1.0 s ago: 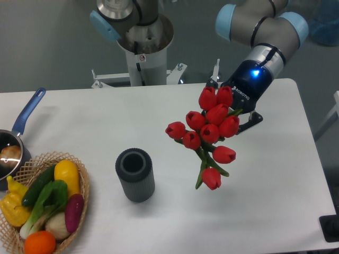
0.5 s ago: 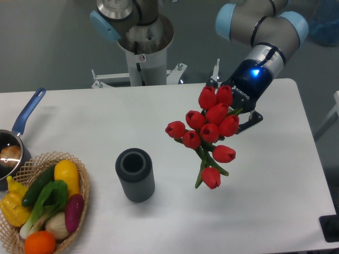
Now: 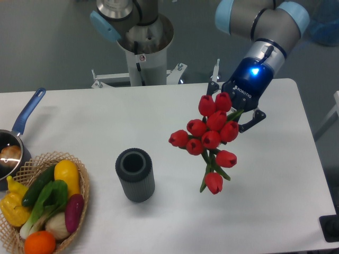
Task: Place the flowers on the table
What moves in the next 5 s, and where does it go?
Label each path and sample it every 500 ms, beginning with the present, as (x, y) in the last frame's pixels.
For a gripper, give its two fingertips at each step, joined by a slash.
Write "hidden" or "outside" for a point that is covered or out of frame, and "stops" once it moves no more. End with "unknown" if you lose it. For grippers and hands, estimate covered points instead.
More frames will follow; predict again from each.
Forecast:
bouquet of red tulips: (211, 137) (212, 142) (209, 147) (207, 153) (207, 161) (204, 163) (201, 165) (199, 167) stops
gripper: (221, 143)/(205, 132) (227, 141)/(210, 133) (224, 143)/(209, 136) (218, 149)/(204, 142) (218, 158)/(206, 151) (216, 160)/(204, 152) (212, 163)/(201, 155) (210, 164)/(199, 156) (211, 165)/(197, 156) (227, 167)/(202, 150) (242, 165)/(213, 150)

